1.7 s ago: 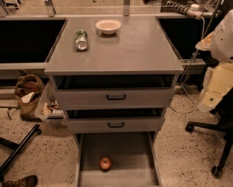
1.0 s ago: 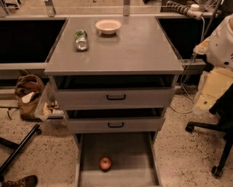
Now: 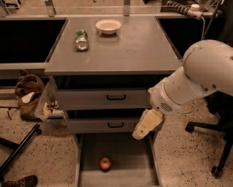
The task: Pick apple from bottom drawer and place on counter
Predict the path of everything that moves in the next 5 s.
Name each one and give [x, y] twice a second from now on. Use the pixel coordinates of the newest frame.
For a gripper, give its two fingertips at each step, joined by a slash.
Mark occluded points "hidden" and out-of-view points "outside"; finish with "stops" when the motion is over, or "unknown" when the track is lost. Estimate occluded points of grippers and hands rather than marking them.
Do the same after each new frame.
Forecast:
robot gripper with yellow fingers: [136, 137]/[149, 91] [131, 141]/[147, 94] [117, 154]/[134, 108] [99, 171]/[116, 126] [87, 173]/[107, 130] [84, 172]/[104, 132] [88, 168]/[108, 131] [96, 164]/[116, 133] [103, 162]/[126, 144] [101, 166]/[125, 149] [99, 170]/[124, 155]

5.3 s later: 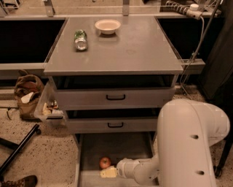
robot gripper with yellow fingers: [101, 174]/[125, 159] [97, 175]/[122, 159] [98, 171]/[124, 156] [99, 169]/[125, 153] [99, 168]/[126, 150] [99, 167]/[125, 148] [98, 165]/[123, 147] [97, 165]/[122, 146] [98, 164]/[123, 146] [101, 164]/[125, 148] [103, 164]/[127, 149]

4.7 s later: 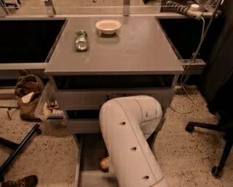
robot gripper with yellow fingers: [102, 164]/[126, 148] [103, 164]/[127, 149] [102, 166]/[125, 150] [99, 168]/[122, 151] [97, 169]/[119, 152] [97, 169]/[118, 152] [96, 169]/[118, 152] [97, 170]/[119, 153] [98, 172]/[118, 154] [98, 173]/[118, 154] [99, 170]/[115, 155]

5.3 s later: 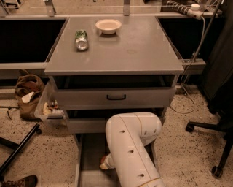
red apple: [107, 161] [108, 161] [108, 160] [106, 158] [102, 153] [105, 152] [105, 149] [113, 130] [116, 116] [116, 118] [120, 122]
robot gripper with yellow fingers: [100, 167]/[112, 155] [102, 166]/[113, 154] [102, 166]/[113, 153] [100, 164]/[110, 149] [95, 161]/[105, 144] [98, 159]/[109, 143] [97, 157]/[109, 141] [104, 135]/[119, 122] [107, 119]/[123, 110] [106, 121]/[122, 111] [110, 125]/[126, 114]

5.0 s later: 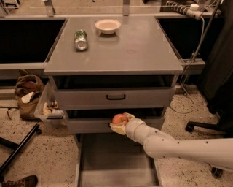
red apple: [120, 122] [115, 108] [110, 95] [107, 82] [107, 71] [109, 54] [113, 26] [111, 24] [119, 29] [121, 35] [120, 42]
robot gripper with yellow fingers: [110, 125]/[126, 114] [104, 113]/[121, 99] [99, 101]/[116, 85] [95, 89]/[113, 71] [94, 78]/[114, 60] [95, 61]/[117, 44] [99, 34]/[123, 15] [98, 33]/[121, 15] [107, 36]/[127, 22] [109, 42]/[128, 28] [110, 49]/[127, 35]

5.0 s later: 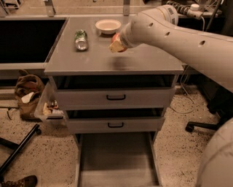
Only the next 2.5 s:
red apple: [120, 42] [119, 48] [119, 51] stops
robot gripper with yellow fingers: [110, 49]/[127, 35] [109, 54]/[126, 41] [109, 57]/[126, 44] stops

